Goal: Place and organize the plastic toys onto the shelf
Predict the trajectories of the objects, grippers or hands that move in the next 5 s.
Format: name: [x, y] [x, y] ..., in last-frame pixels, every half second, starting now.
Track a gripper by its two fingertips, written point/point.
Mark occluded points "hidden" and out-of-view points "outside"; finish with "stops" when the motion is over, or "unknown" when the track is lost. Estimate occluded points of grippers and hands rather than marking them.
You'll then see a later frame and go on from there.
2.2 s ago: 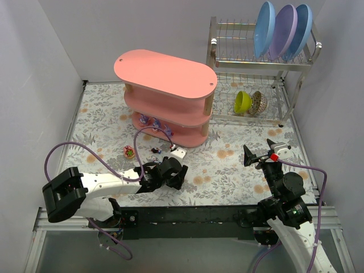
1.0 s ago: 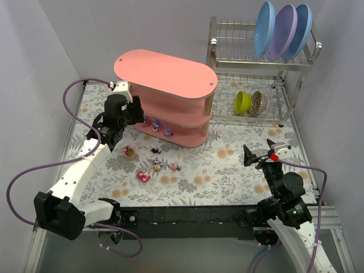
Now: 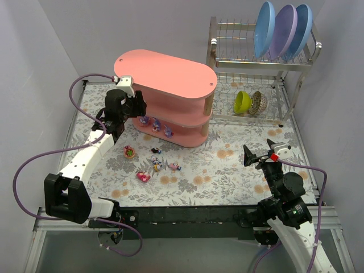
robot's left gripper: [134, 104]/[145, 104] [132, 102]/[147, 102] [133, 106]/[145, 106] [134, 104]/[144, 104] [128, 106]/[145, 105] [117, 132]/[134, 124] [122, 156]/[136, 147] [124, 156]/[134, 149] [124, 155]/[132, 150] [125, 153]/[131, 150] [131, 146]/[137, 144]

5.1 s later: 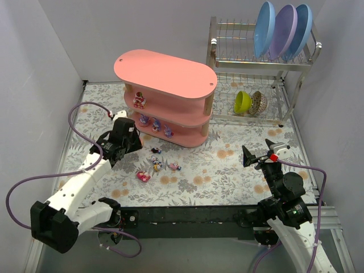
round strawberry tart toy: hidden [148, 118] [153, 113] [156, 109] stops
robot's left gripper: [132, 144]/[139, 142] [140, 121]/[147, 121] [147, 114]/[154, 115] [151, 108]/[158, 109] [151, 107]/[158, 109] [147, 108]/[160, 110] [145, 109]/[158, 109] [135, 138]/[149, 133] [133, 174]/[146, 166] [135, 182]/[148, 175] [133, 184]/[145, 178]

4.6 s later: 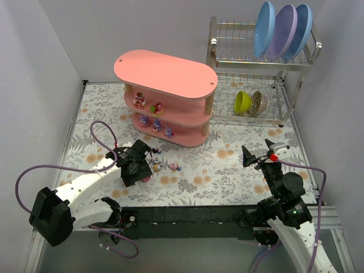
pink bear figure with hat: [143, 177] [143, 177] [143, 177] [143, 177] [143, 176] [144, 174] [145, 171] [151, 161] [161, 143] [172, 125] [178, 116]
robot's left gripper: [134, 183]/[147, 176] [133, 184]/[145, 178] [133, 182]/[144, 176] [137, 176]/[148, 171] [139, 177]/[150, 173] [139, 178]/[145, 175] [139, 177]/[145, 174] [148, 159]/[153, 157] [161, 135]/[167, 136] [168, 123]/[174, 126] [175, 120]/[181, 124]

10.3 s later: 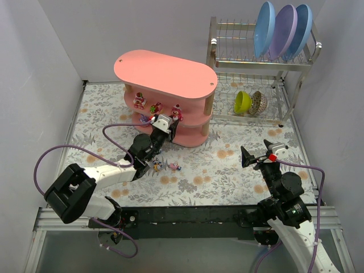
robot's left gripper: [173, 117]/[179, 120] [173, 117]/[179, 120] [173, 118]/[179, 121] [172, 117]/[179, 121] [168, 118]/[179, 124] [165, 123]/[179, 129] [154, 127]/[174, 133] [145, 145]/[164, 144] [143, 160]/[162, 156] [143, 166]/[161, 159] [148, 170]/[164, 161]

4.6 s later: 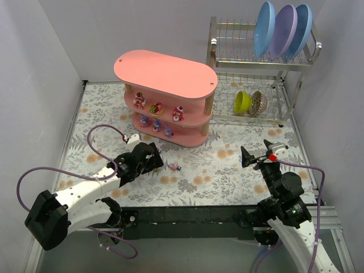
robot's left gripper: [143, 167]/[161, 160] [151, 171]/[166, 161] [155, 172]/[168, 167] [167, 171]/[179, 168] [170, 170]/[180, 167] [168, 173]/[176, 170] [160, 171]/[167, 169] [167, 165]/[176, 161] [166, 163]/[175, 158] [167, 163]/[174, 158] [167, 164]/[172, 161]

